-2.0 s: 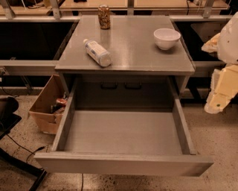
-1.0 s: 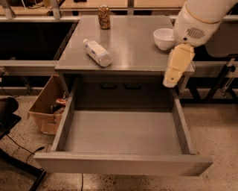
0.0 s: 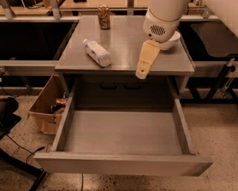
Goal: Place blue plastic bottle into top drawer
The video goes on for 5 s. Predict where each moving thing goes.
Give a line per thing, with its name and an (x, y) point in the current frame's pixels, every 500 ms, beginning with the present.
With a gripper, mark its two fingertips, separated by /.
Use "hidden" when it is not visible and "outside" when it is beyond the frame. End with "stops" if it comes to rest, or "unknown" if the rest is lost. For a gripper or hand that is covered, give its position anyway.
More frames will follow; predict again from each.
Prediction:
clear plastic bottle with blue label: (98, 53) (98, 53) (98, 53) (98, 53) (98, 53) (98, 53) (98, 52) (101, 48) (112, 37) (127, 23) (142, 39)
robot gripper: (141, 77)/(154, 26) (126, 60)/(143, 18) (102, 48)/(130, 21) (95, 52)/(124, 30) (89, 55)/(117, 39) (86, 57)/(111, 45) (90, 55)/(105, 46) (93, 52)/(108, 42) (104, 42)/(118, 31) (119, 30)/(132, 17) (134, 46)/(145, 34)

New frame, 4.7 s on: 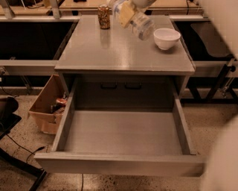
clear plastic bottle with blue label: (132, 18) (147, 50) (162, 82) (173, 110) (175, 117) (158, 115) (141, 123) (129, 133) (129, 133) stops
robot gripper: (124, 26)/(137, 13) (138, 56)/(149, 44) (153, 87)/(160, 76) (165, 113)/(169, 104) (166, 120)/(171, 110) (150, 119)/(156, 110) (134, 128)/(140, 119) (123, 138)/(130, 128) (123, 138)/(130, 129) (122, 139)/(130, 127) (120, 139)/(131, 123)

